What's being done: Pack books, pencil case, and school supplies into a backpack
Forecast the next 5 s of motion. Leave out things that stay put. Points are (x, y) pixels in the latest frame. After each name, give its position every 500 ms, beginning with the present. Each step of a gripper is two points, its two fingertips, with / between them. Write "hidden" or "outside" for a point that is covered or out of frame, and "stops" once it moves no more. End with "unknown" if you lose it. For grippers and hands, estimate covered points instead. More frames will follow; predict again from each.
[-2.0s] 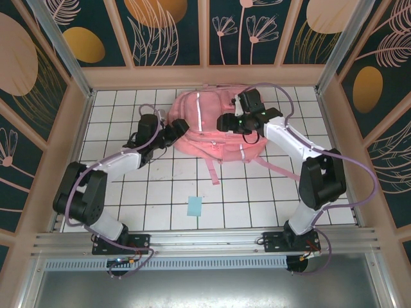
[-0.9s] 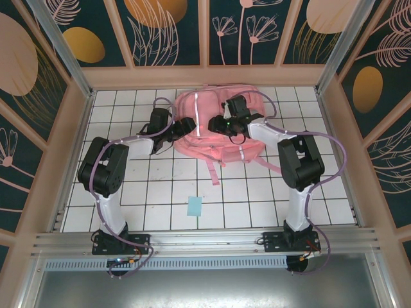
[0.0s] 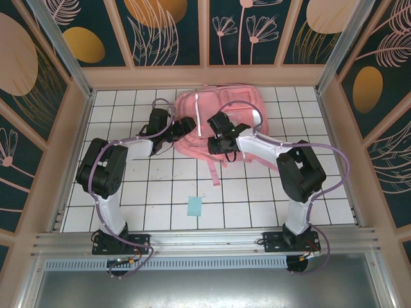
pink backpack: (220, 123) (220, 123) (222, 121) (216, 123) (215, 123) (213, 121) (210, 123) (208, 124) (208, 124) (212, 126) (215, 127)
left gripper: (193, 119)/(195, 125) (193, 121)/(196, 127) (189, 118)/(191, 124) (179, 117)/(182, 124) (187, 123)/(190, 129) (189, 124)/(192, 131) (192, 128)/(194, 135) (193, 129)/(195, 136) (191, 126)/(192, 134) (185, 126)/(185, 134) (184, 128)/(183, 136)
right gripper: (210, 142)/(210, 150) (212, 145)/(213, 151) (227, 141)/(228, 148) (217, 111)/(216, 120) (213, 114)/(211, 123) (208, 115)/(206, 123) (206, 114)/(205, 121) (205, 114)/(203, 119) (205, 114)/(203, 119) (207, 116)/(206, 121) (212, 116)/(211, 121)

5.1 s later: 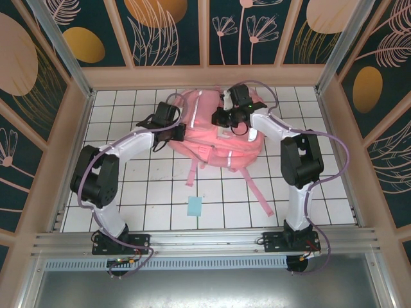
pink backpack: (216, 128) (215, 122) (214, 121) (214, 119) (216, 122) (218, 123) (217, 124) (213, 125) (215, 121) stops
left gripper: (184, 128)/(182, 137) (204, 133)/(204, 141) (212, 134)/(212, 141) (219, 135)/(219, 142) (222, 135)/(222, 142) (191, 124)/(192, 132) (201, 129)/(202, 137) (221, 136)/(221, 145) (226, 133)/(227, 141) (215, 130)/(215, 138) (203, 127)/(204, 135)
right gripper: (213, 116)/(213, 121) (212, 100)/(211, 107) (217, 110)/(215, 117) (222, 121)/(220, 127) (228, 126)/(225, 132) (232, 126)/(229, 133) (236, 117)/(233, 124) (237, 109)/(234, 117) (234, 117)/(232, 124) (229, 119)/(227, 127) (224, 121)/(222, 130)

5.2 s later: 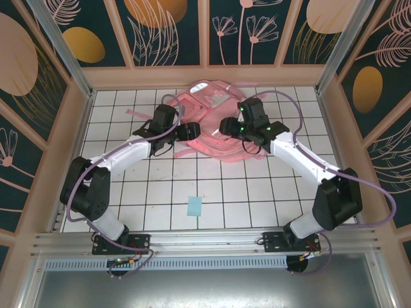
left gripper: (198, 126)/(199, 134) (215, 136)/(213, 144) (219, 138)/(216, 147) (219, 141)/(217, 149) (220, 140)/(218, 147) (222, 138)/(220, 146) (226, 138)/(224, 145) (232, 138)/(230, 145) (231, 136)/(229, 143) (229, 133)/(227, 141) (209, 133)/(207, 141)
right gripper: (222, 122)/(220, 132) (231, 118)/(229, 127) (237, 116)/(234, 122) (236, 118)/(234, 124) (237, 116)/(234, 122) (237, 113)/(234, 119) stops

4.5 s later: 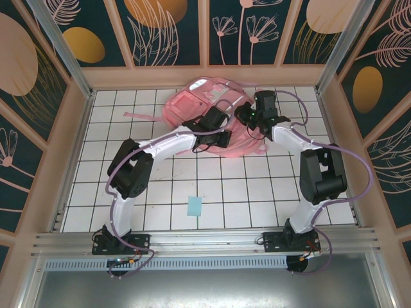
light blue sticky note pad: (195, 206) (195, 206) (195, 206) (195, 206) hidden hidden hidden hidden hidden (284, 128) (281, 126)
left gripper: (229, 133)/(227, 141) (209, 133)/(207, 141) (190, 130)/(190, 139) (171, 126)/(174, 137) (164, 124)/(168, 135) (161, 123)/(164, 133) (164, 122)/(168, 133) (205, 116)/(205, 127) (243, 132)/(237, 141) (238, 132)/(234, 137) (232, 126)/(229, 131)
right gripper: (237, 110)/(234, 116) (238, 112)/(235, 118) (213, 153)/(213, 161) (189, 194)/(191, 204) (185, 204)/(187, 213) (187, 207)/(189, 214) (190, 184)/(192, 191) (246, 132)/(245, 139) (275, 129)/(272, 135) (274, 128)/(272, 135) (270, 127)/(268, 134)

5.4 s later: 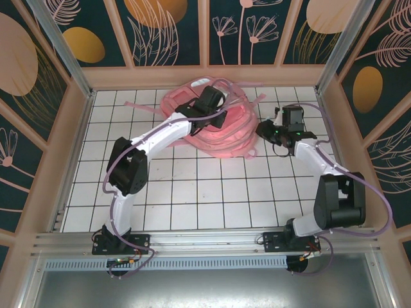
pink backpack: (211, 117) (211, 120) (211, 120) (212, 121) (213, 122) (213, 122) (213, 122) (214, 121) (217, 119) (220, 116) (222, 114)
light blue sticky note pad: (270, 125) (243, 116) (231, 117) (228, 118) hidden hidden hidden hidden hidden hidden hidden
left gripper: (224, 116)/(222, 122) (223, 114)/(221, 120) (222, 112)/(220, 118) (223, 112)/(221, 118) (225, 112)/(223, 118) (222, 113)/(221, 119) (214, 114)/(214, 123) (208, 117)/(209, 128) (205, 125)/(207, 134) (203, 133)/(205, 141) (201, 134)/(204, 141)
right gripper: (259, 126)/(256, 132) (237, 115)/(234, 121) (228, 110)/(225, 117) (231, 108)/(228, 116) (232, 109)/(230, 117) (226, 113)/(224, 122) (216, 120)/(213, 129) (210, 125)/(207, 134) (213, 127)/(210, 135) (216, 129)/(213, 137) (219, 129)/(217, 136)

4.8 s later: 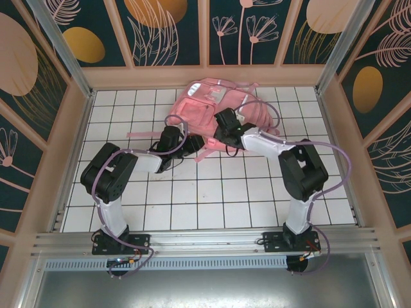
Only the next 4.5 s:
pink backpack: (222, 115) (222, 114) (223, 114) (224, 120) (221, 130) (220, 133) (222, 127) (226, 124) (224, 127) (222, 130)
left gripper: (201, 137)/(204, 144) (201, 128)/(204, 136) (200, 122)/(203, 129) (196, 117)/(199, 124) (190, 110)/(194, 118) (182, 113)/(185, 121) (178, 135)/(182, 142) (185, 132)/(188, 138) (179, 119)/(183, 126) (174, 107)/(177, 113)
right gripper: (217, 130)/(215, 137) (221, 127)/(220, 135) (228, 127)/(227, 135) (226, 132)/(226, 140) (203, 136)/(204, 143) (194, 133)/(194, 139) (195, 128)/(195, 134) (203, 134)/(203, 142) (206, 140)/(207, 148) (209, 146)/(212, 155)

